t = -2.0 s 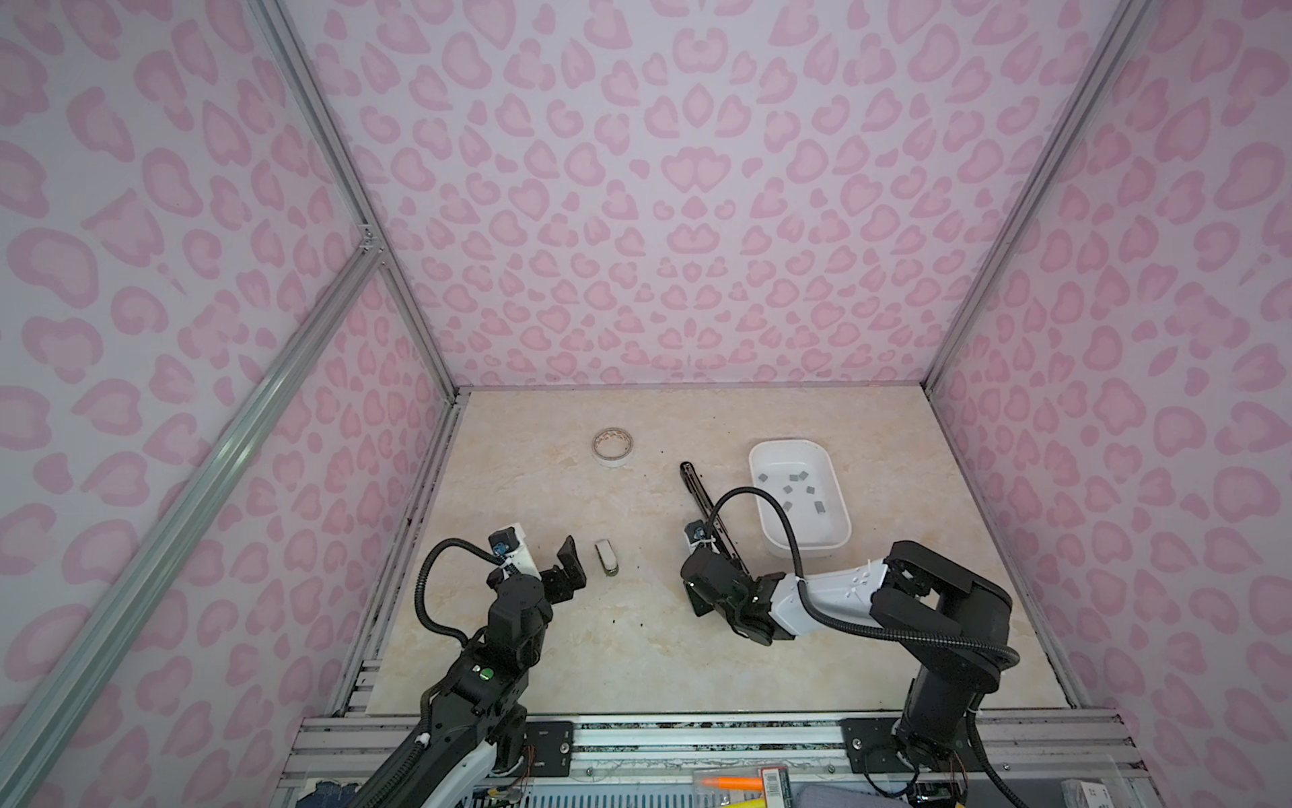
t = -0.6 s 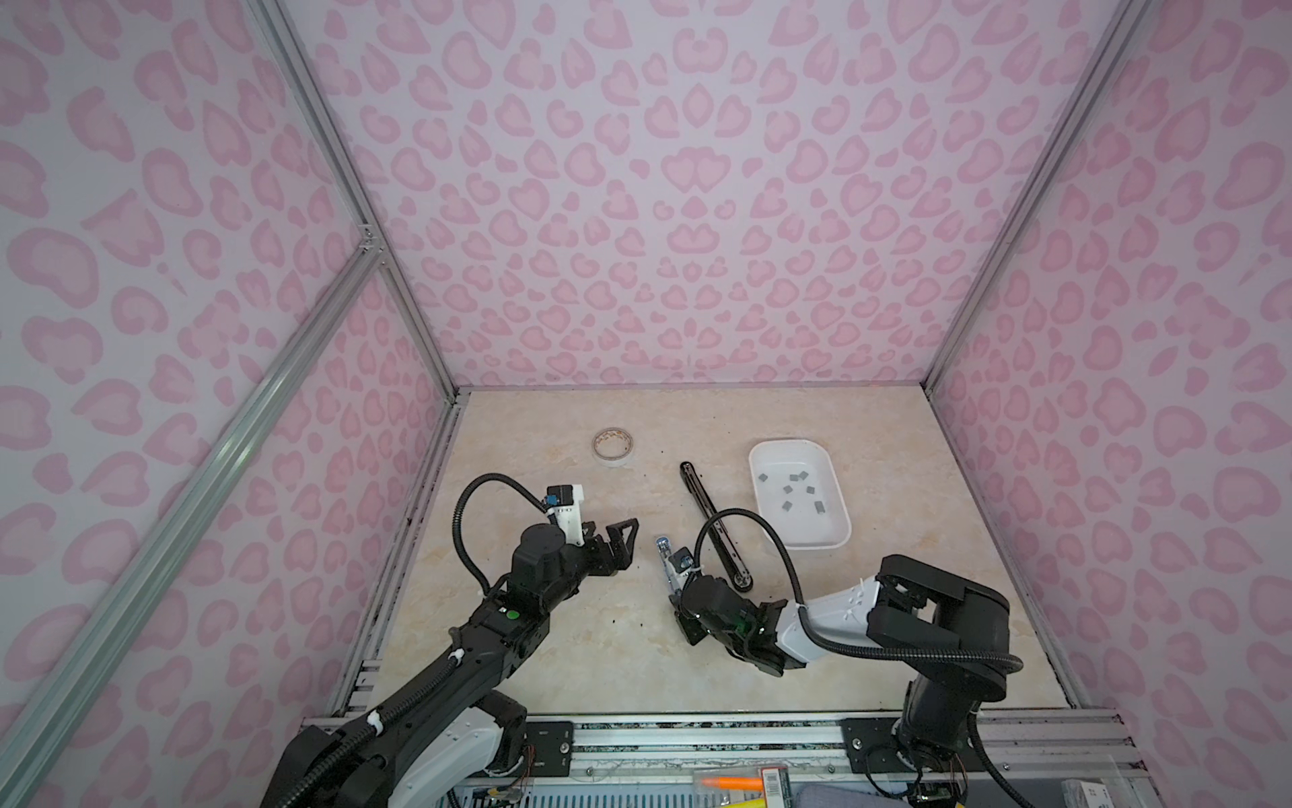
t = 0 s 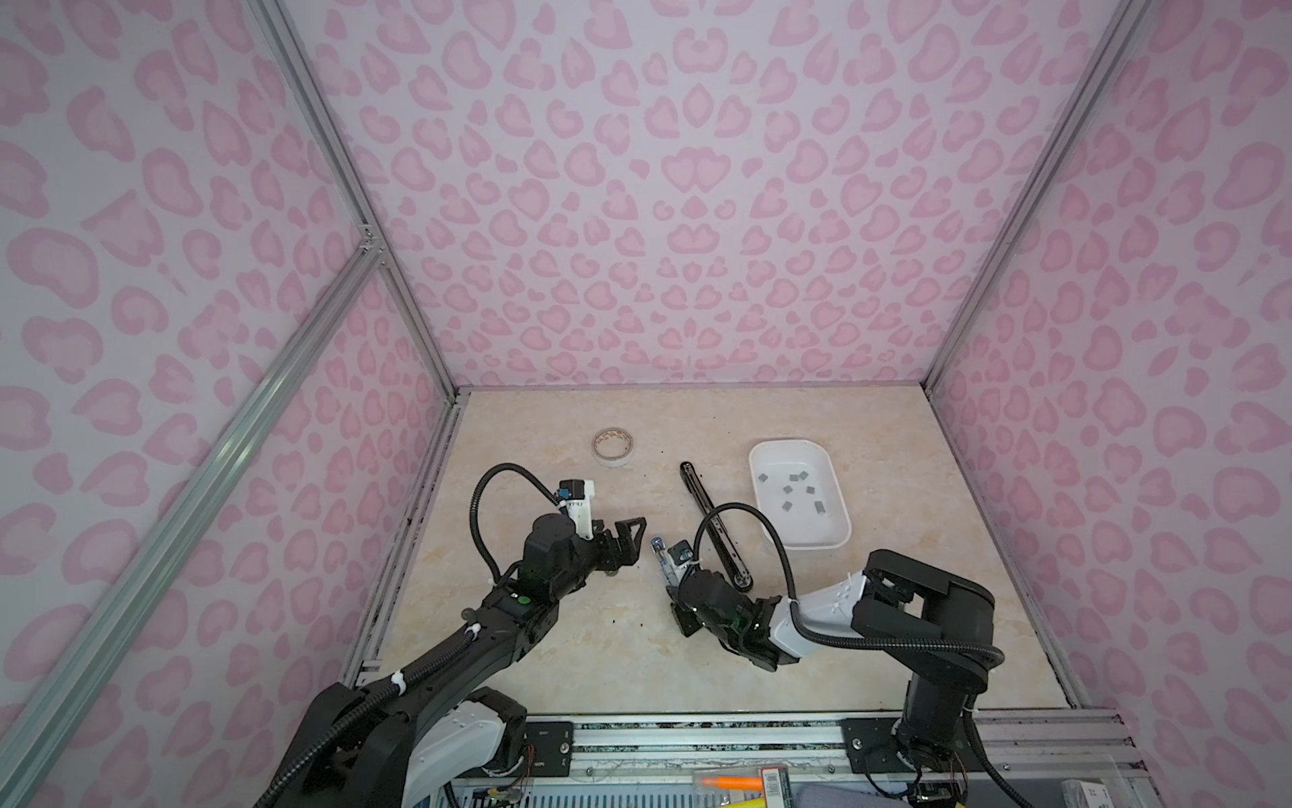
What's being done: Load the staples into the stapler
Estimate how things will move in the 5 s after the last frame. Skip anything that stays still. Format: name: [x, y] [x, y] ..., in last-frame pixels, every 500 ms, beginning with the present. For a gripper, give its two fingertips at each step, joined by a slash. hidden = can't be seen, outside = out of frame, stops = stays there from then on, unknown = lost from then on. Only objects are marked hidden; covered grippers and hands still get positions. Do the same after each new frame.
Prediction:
robot's left gripper: [604, 523]/[644, 522] [631, 520]/[648, 519] [642, 526]/[650, 525] [650, 526]/[656, 526] [664, 528]/[668, 528] [672, 537]/[674, 537] [674, 540]/[676, 540] [685, 544]/[686, 544] [678, 541]/[680, 541] [676, 544]/[678, 545] [678, 554]/[679, 554]

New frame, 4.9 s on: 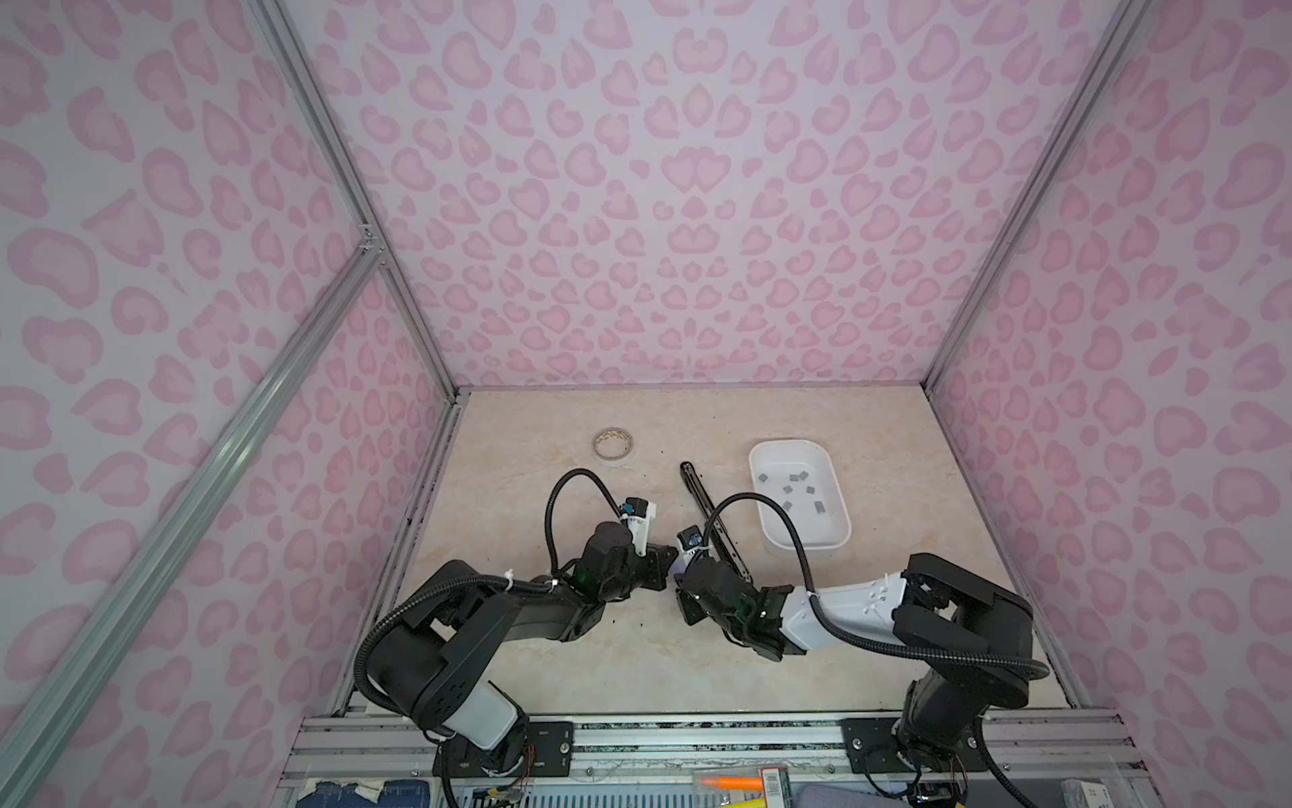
robot's left gripper: [677, 552]/[679, 553] [679, 555]/[681, 556] [679, 554]/[680, 555] [680, 551]/[681, 552] [682, 549]/[684, 549] [685, 549]/[686, 550] [686, 550]/[688, 551] [686, 555]/[687, 555] [682, 551]/[684, 551] [659, 524]/[691, 530] [661, 512]/[697, 516]
robot's right gripper: [676, 577]/[688, 571] [675, 570]/[686, 564] [673, 572]/[681, 568] [677, 569]/[684, 566] [679, 570]/[685, 568] [682, 570]/[687, 569] [684, 570]/[689, 569] [692, 585]/[698, 583] [703, 572]/[715, 568] [730, 567]/[762, 561] [731, 562]/[752, 558]

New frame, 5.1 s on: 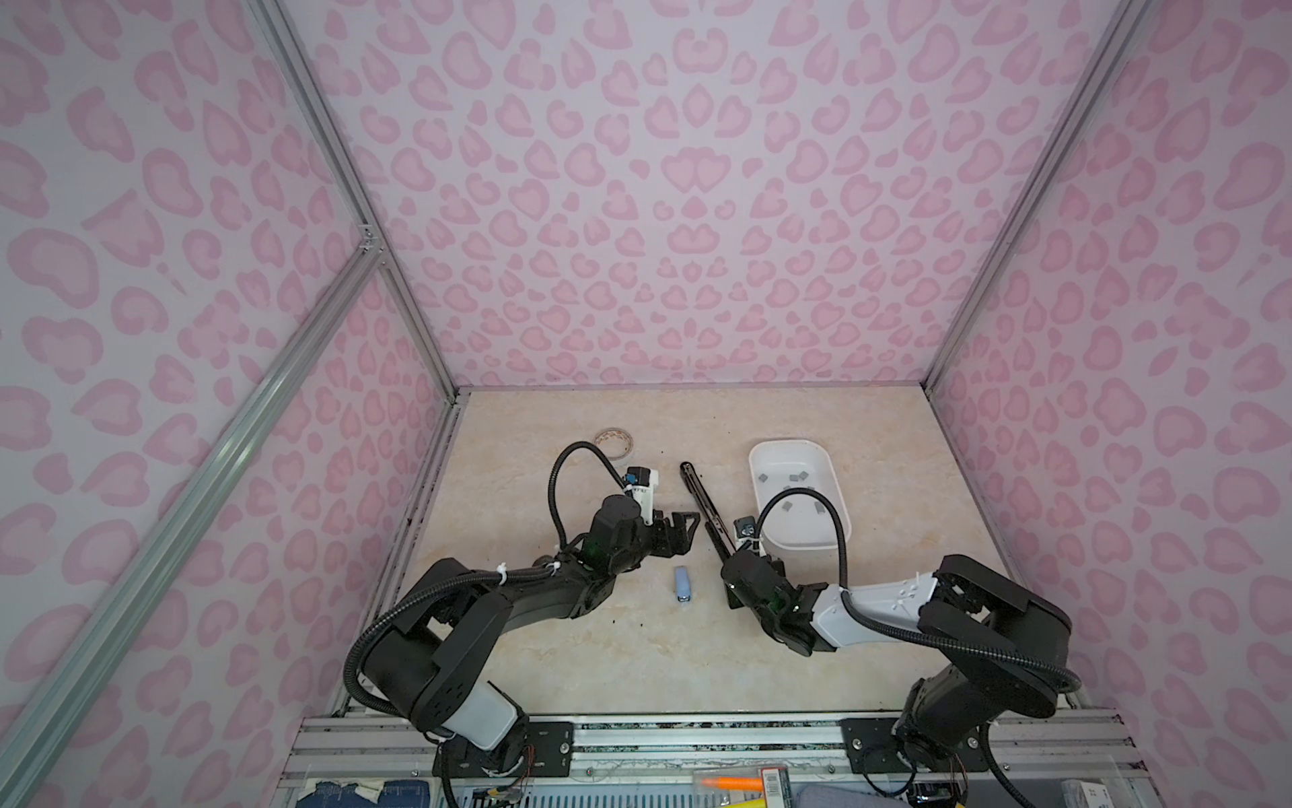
large black stapler: [715, 525] [719, 523] [711, 527] [705, 529] [697, 529] [702, 547] [706, 561] stops
robot's left gripper: [665, 514]/[700, 517] [681, 518]/[714, 516] [692, 516]/[720, 512] [693, 496]/[715, 489] [689, 468]/[706, 463] [706, 489]/[725, 493] [706, 506]/[727, 513] [705, 517]/[731, 526] [700, 518]/[731, 528] [696, 517]/[714, 523] [700, 531]/[715, 536]
robot's right gripper: [731, 561]/[748, 558] [729, 561]/[736, 560] [725, 566]/[731, 564] [719, 570]/[725, 568] [714, 576]/[720, 573] [714, 577]/[720, 575] [714, 583]/[720, 580] [712, 583]/[720, 579] [712, 582]/[721, 577] [703, 559]/[715, 554] [702, 565]/[710, 562]

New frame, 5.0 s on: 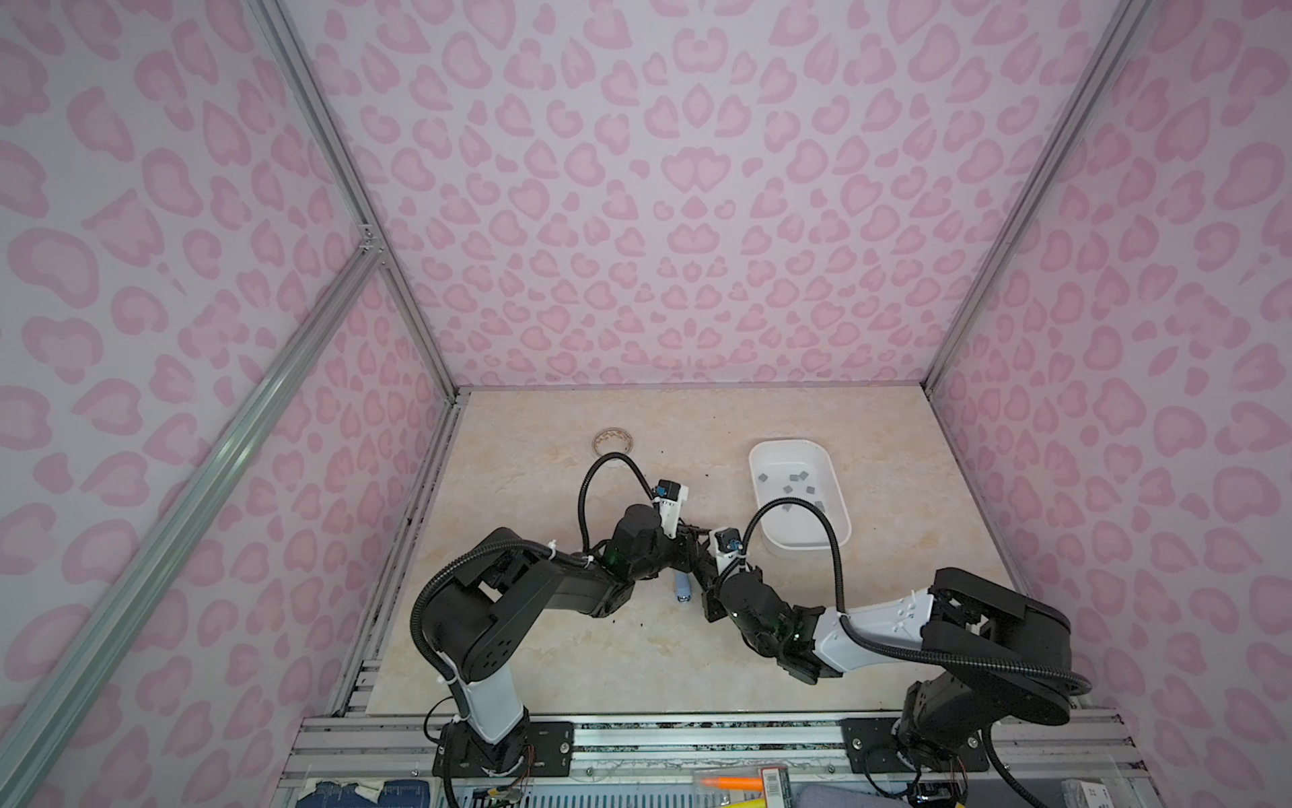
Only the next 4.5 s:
robot's left gripper: [700, 531]/[715, 536] [702, 532]/[717, 536] [630, 467]/[670, 477] [455, 538]/[513, 518] [480, 514]/[533, 504] [485, 503]/[536, 494] stops
robot's right gripper: [702, 565]/[710, 562] [701, 565]/[710, 562] [735, 484]/[787, 486] [928, 515]/[978, 546] [892, 497]/[944, 518] [872, 480]/[924, 494] [871, 484]/[923, 497] [861, 486]/[914, 495] stops

